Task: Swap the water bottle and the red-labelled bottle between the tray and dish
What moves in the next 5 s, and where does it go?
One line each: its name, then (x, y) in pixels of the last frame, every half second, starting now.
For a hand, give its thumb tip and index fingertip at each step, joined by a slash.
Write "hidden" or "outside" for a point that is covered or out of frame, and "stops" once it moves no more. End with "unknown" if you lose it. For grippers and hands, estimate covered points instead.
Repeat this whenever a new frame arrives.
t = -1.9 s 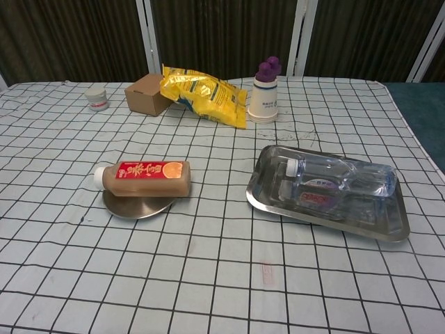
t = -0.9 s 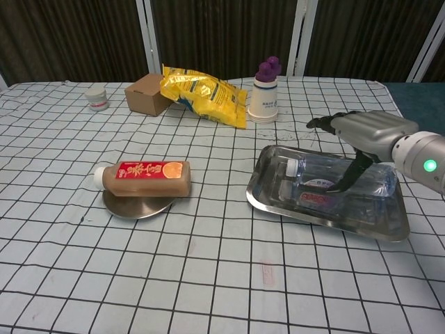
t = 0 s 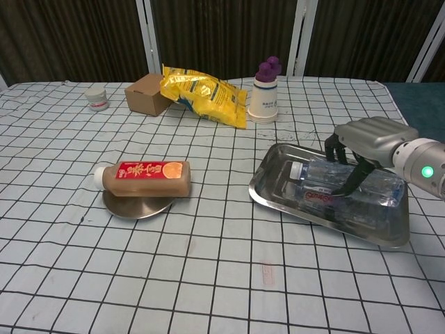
clear water bottle: (348, 182) (302, 132) (230, 113) (205, 144) (203, 149) stops
red-labelled juice bottle: (144, 179) (144, 179) (144, 179) (144, 179) (144, 179) (144, 179) (144, 179) (149, 173) (181, 166) (235, 221) (238, 246)
left robot hand: outside outside outside outside outside (49, 192)/(88, 132) (131, 193)/(158, 147) (143, 186)/(161, 154) (173, 183)/(192, 144) (225, 242)/(248, 189) (223, 257)/(253, 188)
right robot hand: (332, 194)/(330, 159) (289, 143)/(290, 115) (218, 125)/(220, 96) (186, 148)/(182, 118) (193, 134)/(181, 70) (432, 131)/(426, 31) outside outside outside outside outside

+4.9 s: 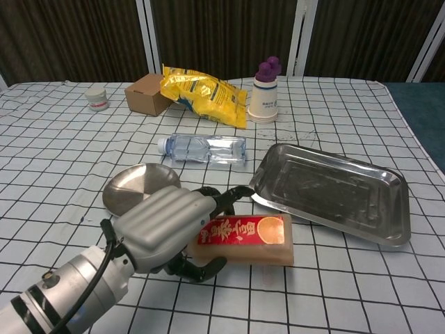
clear water bottle: (203, 149) (203, 149) (203, 149) (202, 150) (194, 139) (143, 144) (114, 163) (133, 173) (145, 172) stops
red-labelled juice bottle: (236, 239) (239, 250) stops
round metal dish: (141, 191) (141, 191) (141, 191) (141, 191) (141, 191) (141, 191) (144, 191) (149, 191) (152, 193) stops
left robot hand: (225, 261)/(253, 192) (222, 213)/(251, 146) (215, 162)/(238, 109) (216, 156)/(231, 123) (216, 149)/(227, 123) (169, 153)/(181, 123) (141, 172)/(155, 140) (158, 185)/(174, 151) (166, 190)/(189, 144) (122, 174)/(148, 117) outside

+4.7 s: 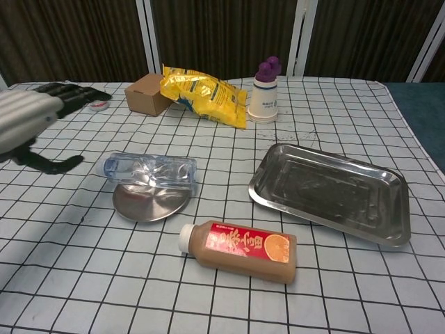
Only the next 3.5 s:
red-labelled juice bottle: (239, 250) (239, 250) (239, 250) (243, 249) (280, 194) (338, 170) (348, 181) (348, 181)
right robot hand: outside (280, 287)/(251, 196) (230, 280)/(217, 206) (229, 271)/(225, 219) (266, 213)/(265, 167) (324, 184)/(323, 147) (343, 198)/(327, 136) outside

